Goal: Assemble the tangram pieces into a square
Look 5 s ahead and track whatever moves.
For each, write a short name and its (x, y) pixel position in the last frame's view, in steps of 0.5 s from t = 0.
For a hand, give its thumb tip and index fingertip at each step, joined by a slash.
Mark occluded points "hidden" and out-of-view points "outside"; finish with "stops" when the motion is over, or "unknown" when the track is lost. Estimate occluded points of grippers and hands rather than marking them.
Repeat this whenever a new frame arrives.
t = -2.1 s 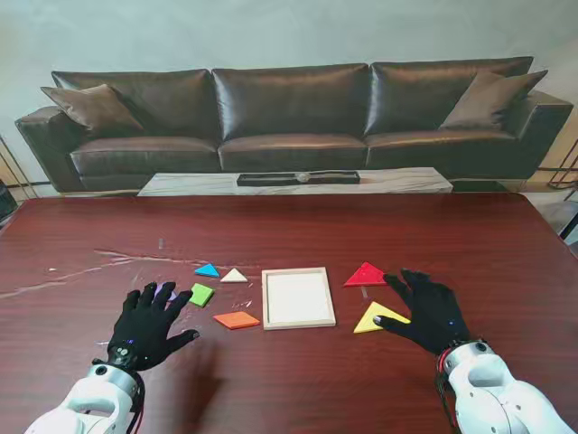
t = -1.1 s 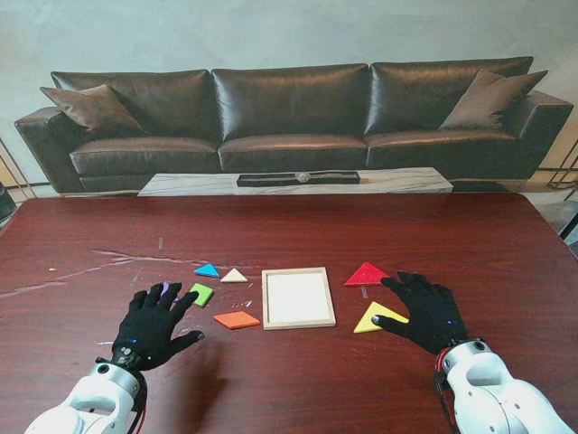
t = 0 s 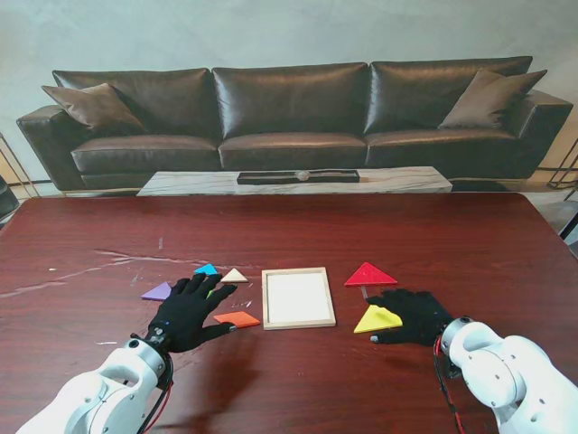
yellow triangle: (379, 318) (379, 318) (379, 318) (382, 321) (384, 322) (387, 323) (388, 327) (387, 327) (387, 328) (383, 331) (355, 312)
left hand: (234, 327)/(235, 287) (240, 325)/(243, 284) (245, 325)/(247, 286) (244, 323)/(246, 285) (242, 322)/(244, 283) (239, 320)/(242, 281) stops
right hand: (372, 338)/(367, 300) (367, 344)/(359, 306) (370, 342)/(361, 308) (375, 341)/(365, 311) (383, 336)/(369, 311) (397, 330)/(370, 308) (397, 337)/(371, 314) (394, 338)/(373, 314) (394, 336)/(375, 315) (387, 341)/(370, 314) (356, 321)/(339, 296)

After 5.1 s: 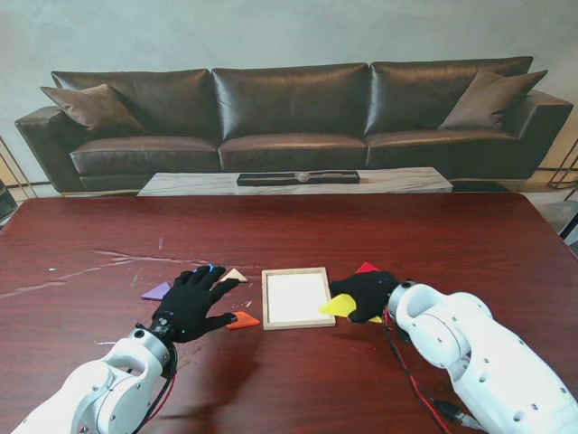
yellow triangle: (350, 308) (321, 304) (301, 302) (297, 304) (295, 307) (296, 307) (296, 309) stops
right hand: (350, 317)/(332, 292) (325, 311)/(307, 289) (303, 308)/(286, 289) (299, 310)/(282, 293) (296, 312)/(279, 296) (294, 312)/(280, 296) (291, 314)/(278, 299) (287, 319)/(276, 304) (294, 311)/(285, 294) (316, 294)/(307, 273) (353, 283)/(341, 259)

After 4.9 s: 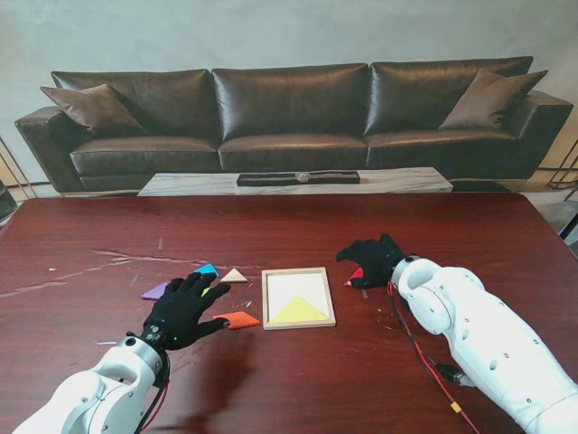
right hand: (350, 283)/(338, 259) (368, 285)/(355, 259) (368, 287)/(356, 261) (365, 290)/(354, 266) (364, 289)/(353, 266) (366, 287)/(354, 266) (367, 281)/(354, 265) (367, 283)/(355, 266) (367, 284)/(355, 267) (366, 287)/(355, 270) (366, 291)/(356, 272)

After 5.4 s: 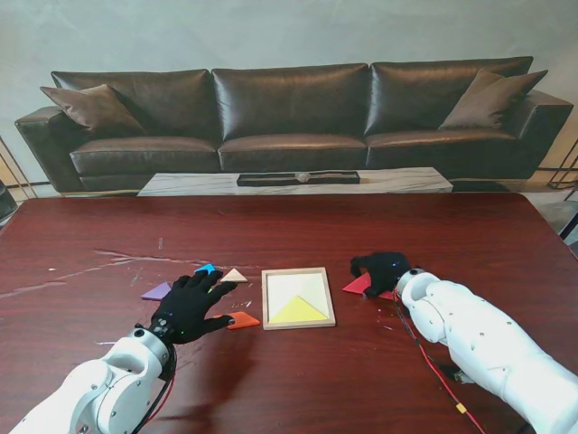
red triangle: (368, 287) (366, 288) (366, 292) (366, 289) (356, 290) (323, 280) (295, 272) (284, 276) (282, 284) (279, 292) (278, 296)
right hand: (365, 293)/(356, 274) (365, 290)/(354, 278) (371, 296)/(359, 286) (362, 299)/(358, 283) (350, 295)/(346, 276) (317, 282)/(318, 263) (288, 272)/(295, 252) (275, 274)/(287, 253) (274, 282)/(287, 260) stops

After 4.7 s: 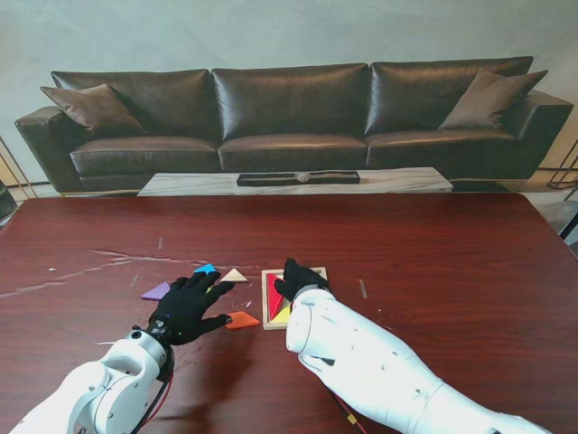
left hand: (230, 320)/(233, 284) (230, 320)/(233, 284) (231, 320)/(233, 284) (231, 320)/(234, 284) (230, 320)/(233, 284) (230, 320)/(232, 284) (232, 321)/(235, 285) (233, 321)/(236, 286) (234, 322)/(237, 288) (203, 317)/(208, 283) (175, 311)/(186, 277)
right hand: (275, 283)/(289, 262) (276, 279)/(292, 259) (272, 277)/(286, 263) (267, 275)/(281, 267) (263, 274)/(276, 267) (261, 272)/(273, 266) (270, 264)/(283, 256) (296, 270)/(307, 256) (336, 288)/(343, 265) (354, 306)/(359, 279) (362, 317)/(366, 289)

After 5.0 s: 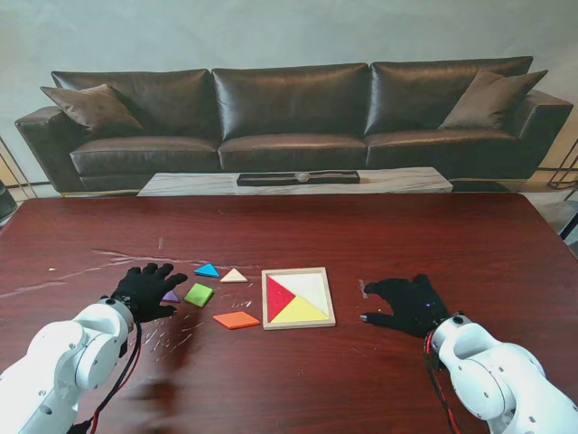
purple triangle: (162, 293) (162, 293) (162, 293) (162, 293) (162, 293) (164, 292) (164, 291) (162, 289) (162, 283) (190, 275) (256, 278)
left hand: (175, 311)/(186, 277) (169, 307)/(182, 276) (165, 307)/(178, 276) (163, 305)/(176, 279) (160, 304)/(175, 284) (158, 301)/(171, 284) (162, 298)/(170, 283) (162, 296)/(168, 282) (163, 291)/(168, 276) (193, 284)/(199, 268) (255, 287)/(266, 271)

